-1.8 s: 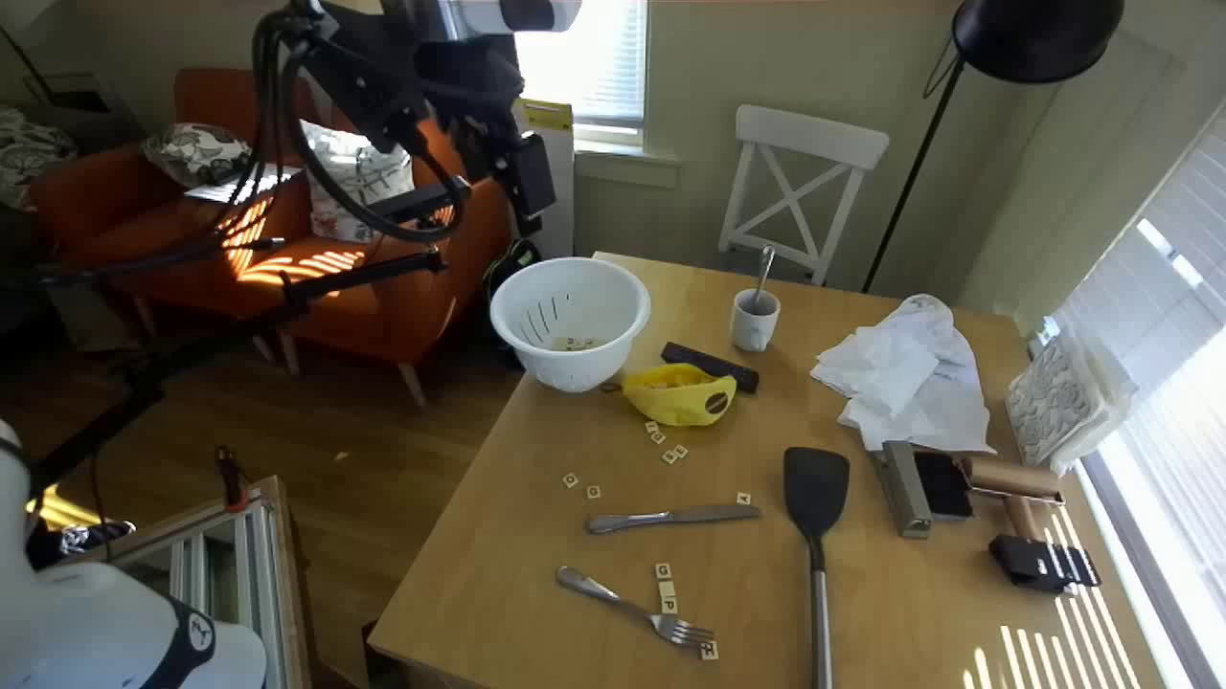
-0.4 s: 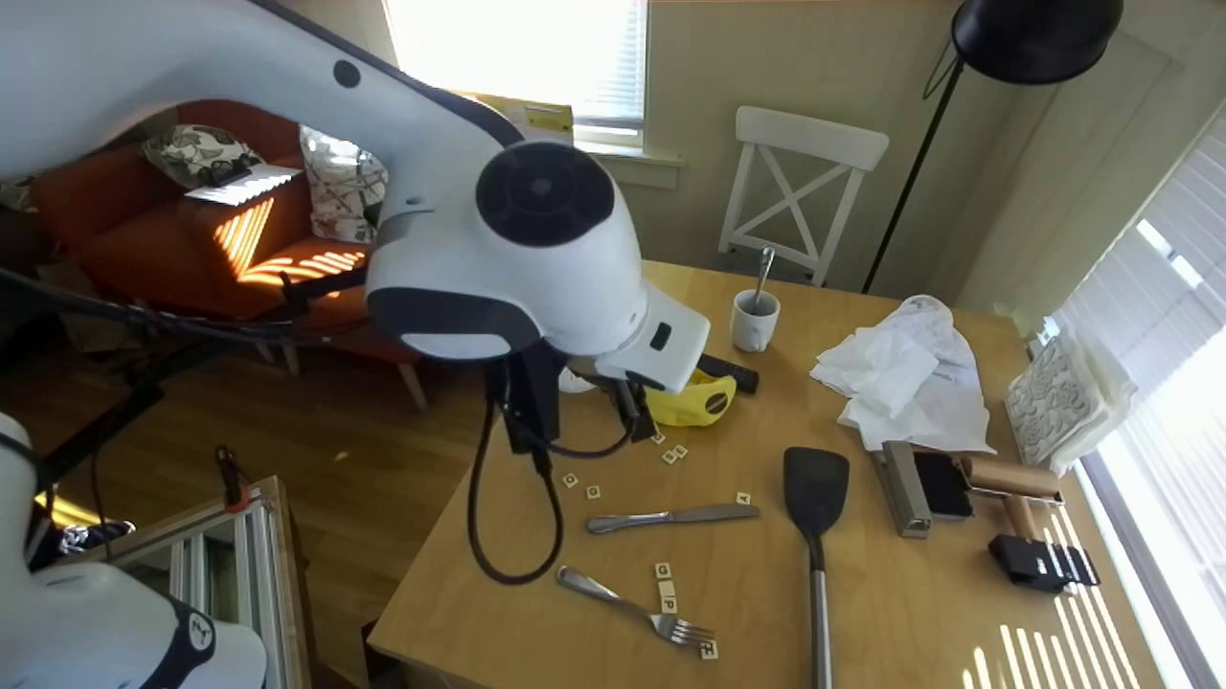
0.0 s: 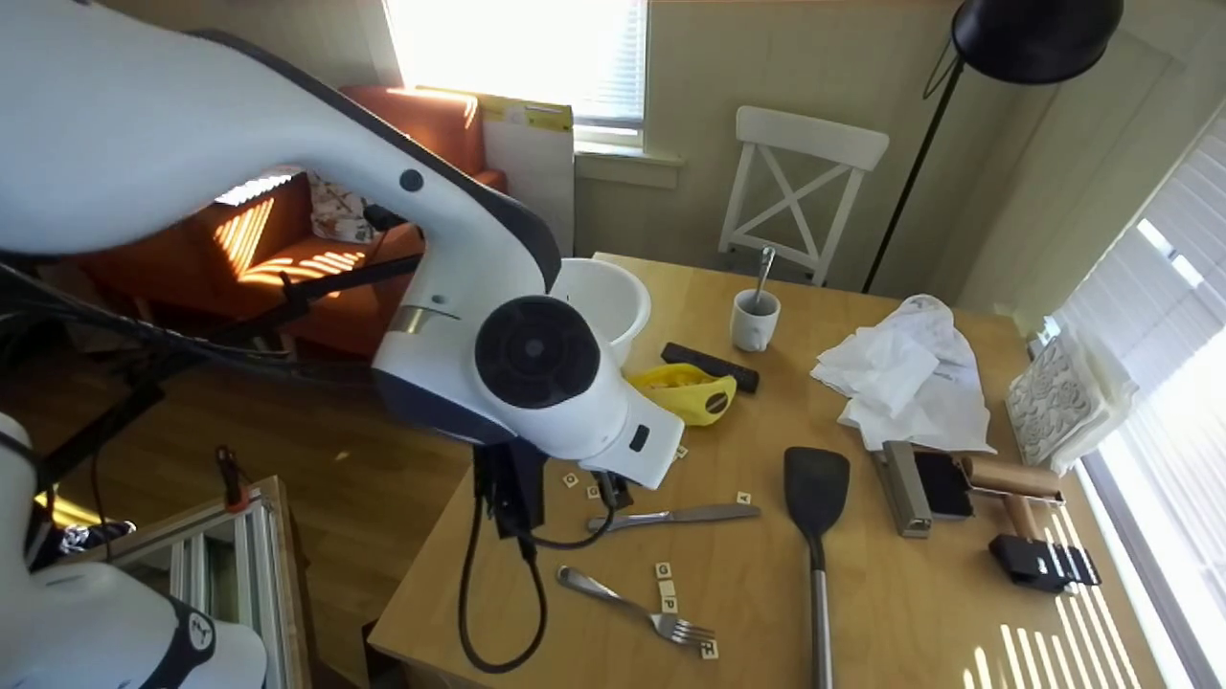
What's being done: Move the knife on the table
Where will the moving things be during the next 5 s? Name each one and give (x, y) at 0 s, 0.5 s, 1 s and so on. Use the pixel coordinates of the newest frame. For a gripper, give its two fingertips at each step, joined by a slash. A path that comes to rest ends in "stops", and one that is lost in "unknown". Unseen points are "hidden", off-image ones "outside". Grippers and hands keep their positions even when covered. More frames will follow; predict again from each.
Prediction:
gripper: (617, 487)/(594, 421) (611, 510)/(591, 444) (621, 512)/(606, 449) (631, 532)/(623, 473) (646, 516)/(636, 456) (642, 552)/(631, 489) (635, 554)/(624, 496) (638, 536)/(632, 509) (638, 531)/(634, 511) (639, 524)/(637, 514) (638, 520)/(637, 511)

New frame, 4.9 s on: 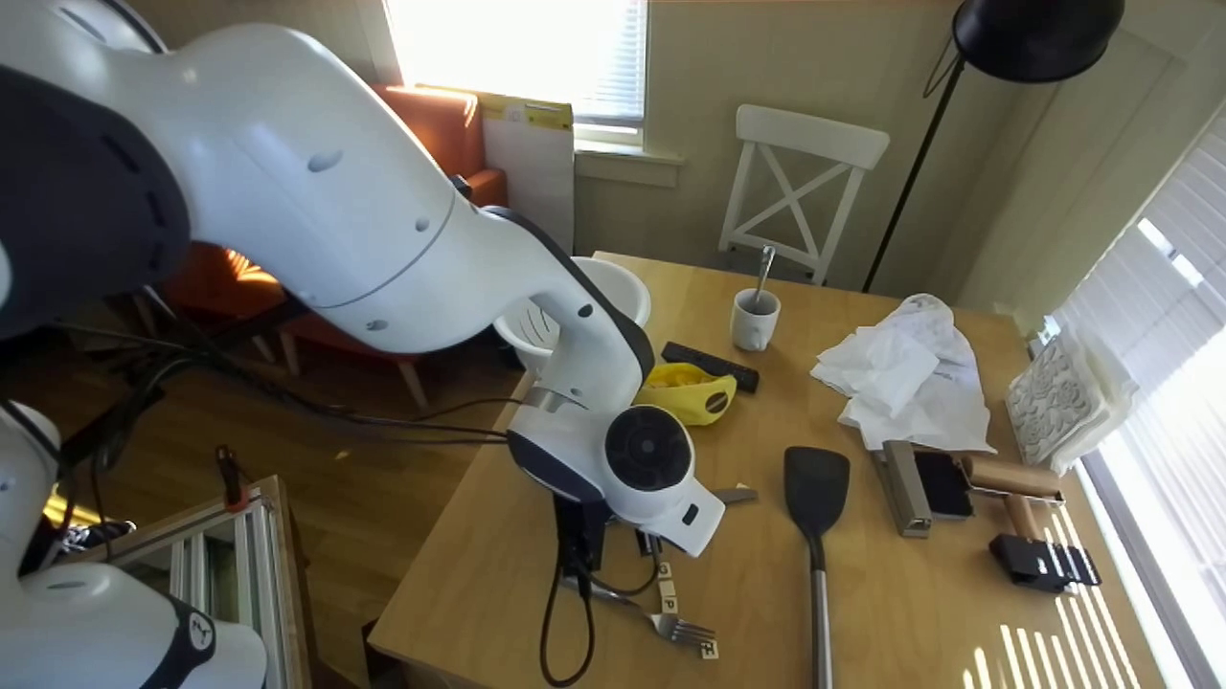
silver table knife: (672, 505) (671, 503) (670, 501) (669, 500) (672, 504) (676, 508) (681, 508) (676, 504) (667, 506) (654, 496) (647, 492)

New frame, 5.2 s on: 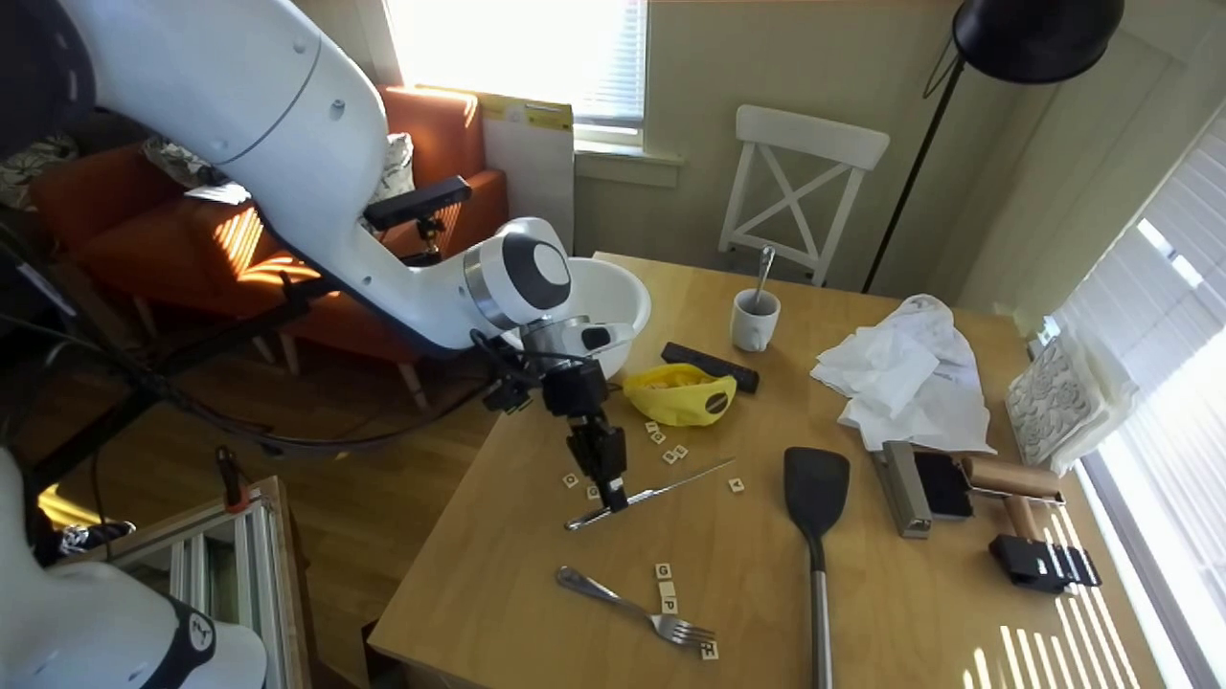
silver table knife: (647, 494) (662, 494) (676, 494) (676, 494) (697, 491) (723, 496) (740, 504) stops
gripper: (623, 508)/(618, 507) (629, 512)/(624, 513) (656, 505)/(651, 507) (657, 505)/(651, 507) (669, 501)/(664, 504) (723, 497)/(718, 502) (729, 526)/(724, 530) stops

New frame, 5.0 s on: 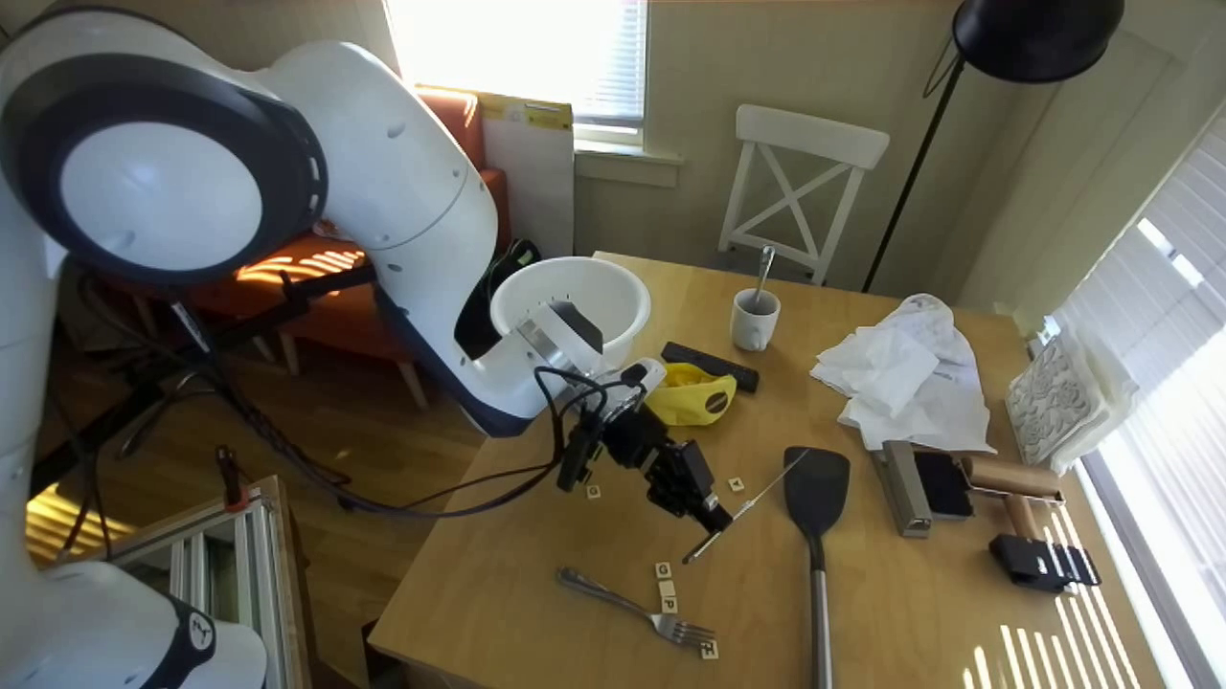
silver table knife: (743, 507) (743, 507) (741, 507) (738, 518) (745, 528) (744, 531) (744, 540) (743, 546) (737, 544) stops
gripper: (729, 524)/(724, 529) (728, 525)/(723, 529) (730, 519)/(725, 525) (731, 526)/(726, 533) (745, 538)/(739, 546) (745, 538)/(739, 546) (747, 551)/(741, 559) (743, 565)/(736, 571) (734, 566)/(728, 570) stops

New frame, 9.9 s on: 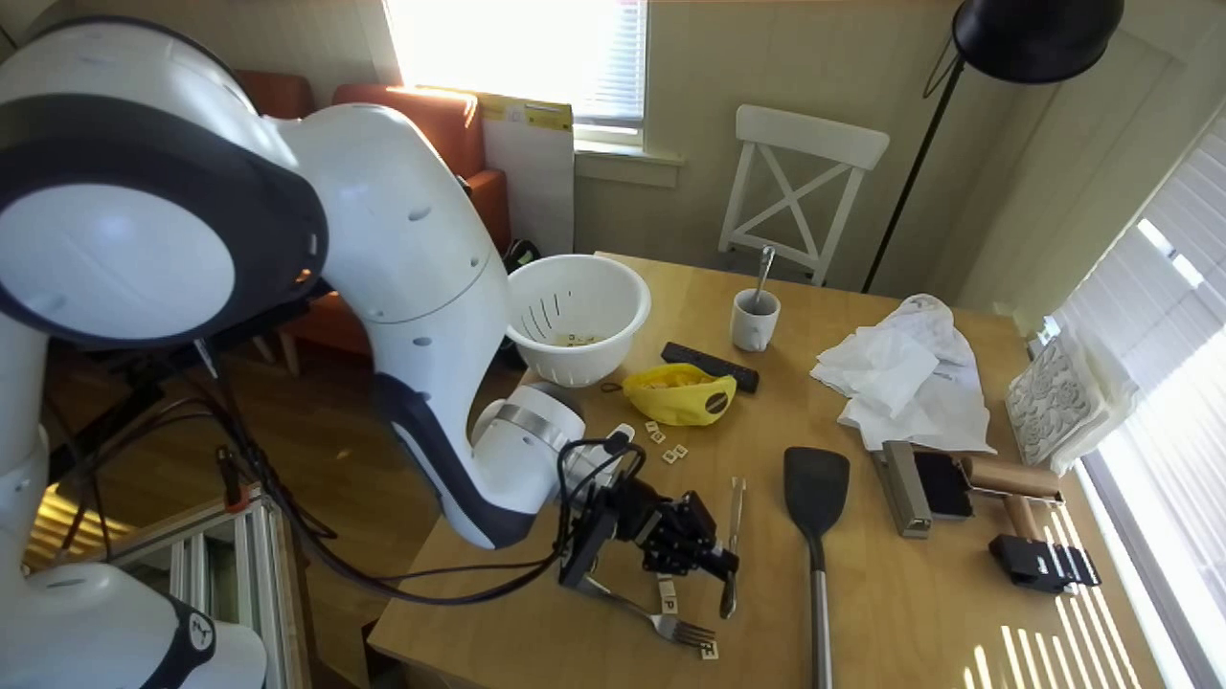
silver table knife: (734, 549) (734, 532) (738, 519) (741, 526) (738, 545) (725, 553) (707, 521) (667, 468) (640, 461) (642, 492) (642, 510)
gripper: (735, 564)/(730, 571) (735, 548)/(729, 555) (741, 535)/(736, 542) (744, 544)/(739, 551) (742, 561)/(736, 568) (728, 573)/(722, 580) (705, 546)/(698, 550) (654, 496)/(647, 496) (622, 487)/(616, 485) (614, 516)/(609, 511) (607, 544)/(604, 535)

